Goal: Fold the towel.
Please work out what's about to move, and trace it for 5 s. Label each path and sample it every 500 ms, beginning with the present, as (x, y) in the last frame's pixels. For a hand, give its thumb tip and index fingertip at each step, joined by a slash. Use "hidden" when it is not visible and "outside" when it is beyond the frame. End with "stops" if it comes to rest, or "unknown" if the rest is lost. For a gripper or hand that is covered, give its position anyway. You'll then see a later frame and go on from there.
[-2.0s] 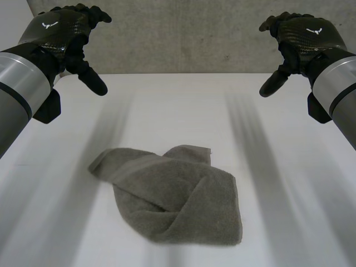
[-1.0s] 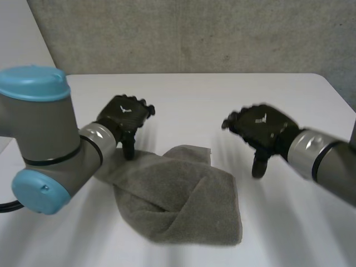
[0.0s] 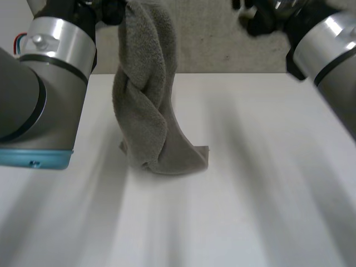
grey towel: (150, 100) (133, 122) (100, 106) (167, 66) (190, 156) (196, 174) (196, 174) (196, 164) (197, 154) (198, 145) (199, 149)
left robot hand: (117, 19)/(123, 8) (75, 58)/(84, 42) (24, 34)/(30, 16) (68, 37)/(73, 26) (115, 145)/(118, 123) (112, 172)/(118, 117) (127, 163)/(146, 122) (124, 158)/(138, 126) (122, 152)/(129, 130) (118, 150)/(121, 136) (105, 157)/(112, 142)
right robot hand: (243, 21)/(236, 7) (203, 180)/(187, 136) (163, 190)/(155, 166) (252, 46)/(245, 31) (247, 156)/(227, 130) (264, 188)/(232, 142) (259, 185)/(247, 139) (251, 174)/(237, 137) (243, 163)/(228, 135) (241, 157)/(226, 132) (251, 183)/(243, 147)

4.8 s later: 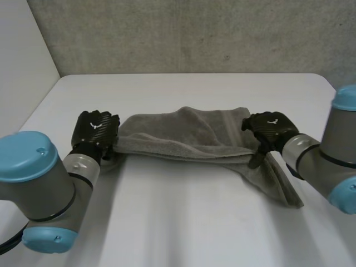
grey towel: (201, 145) (195, 156) (191, 159) (189, 158) (187, 158) (184, 162) (180, 166) stops
left robot hand: (110, 156)/(116, 142) (98, 158)/(105, 141) (93, 152)/(98, 137) (89, 148)/(95, 133) (88, 147)/(96, 131) (100, 158)/(111, 136) (111, 169)/(126, 141) (119, 176)/(135, 148) (121, 178)/(136, 157) (123, 179)/(136, 166) (100, 174)/(112, 161)
right robot hand: (251, 166)/(244, 129) (251, 207)/(243, 175) (251, 216)/(239, 182) (226, 217)/(213, 187) (210, 216)/(195, 190) (224, 205)/(210, 182) (238, 194)/(224, 174) (247, 188)/(233, 169) (247, 188)/(233, 169) (247, 189)/(234, 170) (256, 187)/(240, 172)

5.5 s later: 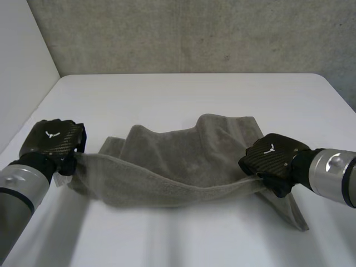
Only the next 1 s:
grey towel: (184, 166) (182, 152) (181, 138)
left robot hand: (71, 168)/(81, 153) (68, 150)/(77, 136) (66, 131)/(72, 119)
right robot hand: (267, 186)/(248, 174) (254, 180)/(236, 168) (241, 175)/(224, 162)

